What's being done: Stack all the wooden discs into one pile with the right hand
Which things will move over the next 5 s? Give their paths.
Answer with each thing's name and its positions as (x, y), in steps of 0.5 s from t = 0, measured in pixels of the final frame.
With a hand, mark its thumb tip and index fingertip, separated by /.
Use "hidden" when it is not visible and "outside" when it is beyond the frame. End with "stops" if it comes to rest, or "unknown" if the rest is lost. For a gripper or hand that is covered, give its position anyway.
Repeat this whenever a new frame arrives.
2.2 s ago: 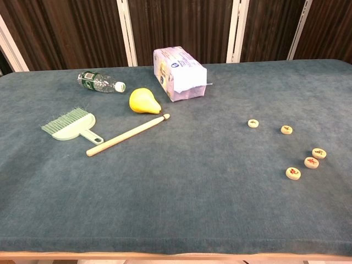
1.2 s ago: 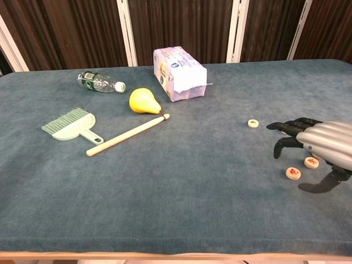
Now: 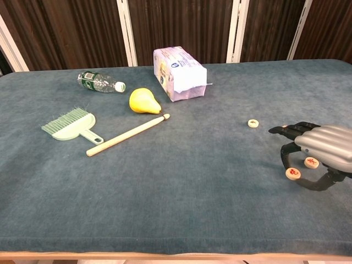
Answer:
wooden disc with red character: (293, 174) (308, 163) (315, 158) (313, 159) stops
wooden disc with black character: hidden (319, 153) (319, 153) (319, 153) (319, 153) (319, 153) (320, 154) (322, 155) (322, 152) (319, 149) (312, 156)
right robot hand: (296, 181)/(288, 169) (311, 170)/(302, 158) (319, 165)/(310, 153) (318, 165)/(308, 153) (321, 163)/(309, 149) (327, 158)/(312, 141) (322, 161)/(310, 148) (322, 162)/(314, 152) (322, 159)/(314, 148) (319, 158)/(311, 146) (313, 163)/(305, 152)

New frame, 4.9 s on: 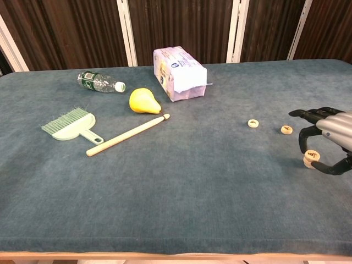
wooden disc with black character: (287, 130) (287, 130) (287, 130) (287, 130) (287, 130) (286, 130) (285, 130) (284, 128) (288, 127) (307, 146) (311, 151)
right robot hand: (313, 163)/(305, 152) (313, 164)/(305, 153) (320, 158)/(301, 136) (306, 121)/(293, 100) (292, 135)/(282, 120) (290, 135)/(284, 125) (288, 135)/(282, 125) (287, 133)/(282, 124) (292, 133)/(286, 122) (313, 152)/(304, 141) (316, 157)/(307, 146)

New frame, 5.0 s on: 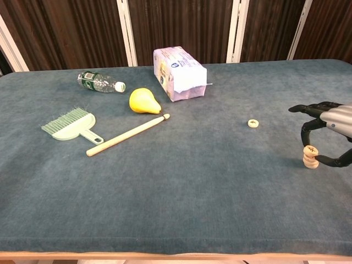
wooden disc with black character: (253, 123) (253, 123) (253, 123) (253, 123) (253, 123) (253, 123) (253, 123) (252, 122) (256, 121) (276, 125) (311, 135)
right robot hand: (316, 157)/(307, 146) (320, 159)/(310, 147) (325, 155)/(303, 132) (301, 109)/(287, 91) (266, 117)/(255, 102) (257, 125)/(249, 114) (255, 128)/(249, 119) (254, 127)/(250, 118) (259, 125)/(253, 116) (280, 131)/(270, 121) (316, 142)/(305, 131)

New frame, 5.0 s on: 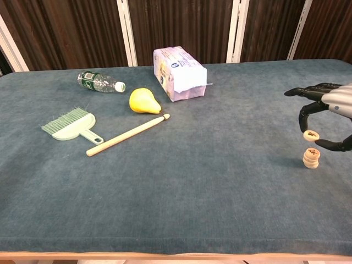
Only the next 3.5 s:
wooden disc with black character: (311, 135) (317, 144) (315, 148) (315, 149) (312, 148) stops
right robot hand: (316, 142)/(305, 131) (322, 150)/(310, 139) (321, 154)/(309, 143) (322, 155)/(309, 144) (323, 151)/(307, 140) (323, 153)/(306, 142) (326, 156)/(308, 144) (342, 137)/(314, 102)

